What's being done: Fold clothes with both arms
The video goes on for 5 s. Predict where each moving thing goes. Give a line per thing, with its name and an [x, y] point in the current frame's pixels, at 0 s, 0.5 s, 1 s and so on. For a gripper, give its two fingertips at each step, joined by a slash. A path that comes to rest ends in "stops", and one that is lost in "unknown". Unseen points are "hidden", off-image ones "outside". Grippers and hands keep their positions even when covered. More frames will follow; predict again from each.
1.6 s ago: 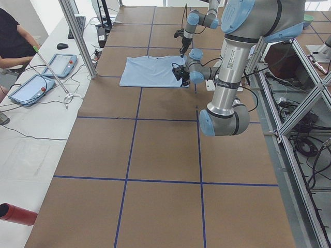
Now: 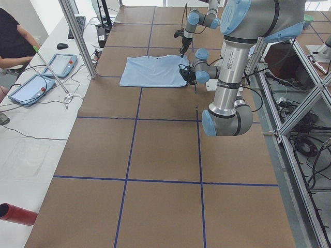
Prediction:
robot's left gripper: [187, 83]/[187, 83] [194, 70]/[194, 70] [185, 60]/[185, 59] [162, 66]/[162, 66] [152, 74]/[152, 74] [138, 82]/[138, 82] [132, 83]/[131, 77] [136, 76]/[135, 71] [137, 75]/[136, 69] [137, 78]/[136, 73] [135, 90]/[135, 84]
robot's right gripper: [182, 58]/[182, 58] [187, 52]/[187, 52] [182, 45]/[182, 45] [164, 48]/[164, 48] [156, 51]/[156, 51] [143, 58]/[144, 57] [132, 52]/[138, 49] [142, 60]/[147, 57] [152, 68]/[152, 68] [146, 69]/[146, 69] [132, 58]/[132, 58]

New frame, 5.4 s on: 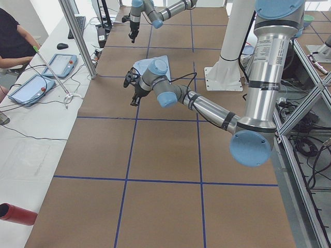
robot's left gripper: [131, 107]/[133, 101] [128, 134]/[132, 127] [128, 141]/[132, 134] [128, 155]/[132, 145] [142, 171]/[146, 153] [152, 177]/[157, 159] [152, 174]/[157, 156] [150, 171]/[156, 153] [150, 171]/[156, 153] [150, 170]/[155, 152] [149, 169]/[153, 151]
robot's right gripper: [134, 42]/[134, 42] [150, 18]/[150, 18] [164, 9]/[164, 9] [166, 8]/[167, 6] [169, 9]/[171, 5] [171, 10]/[172, 6] stops

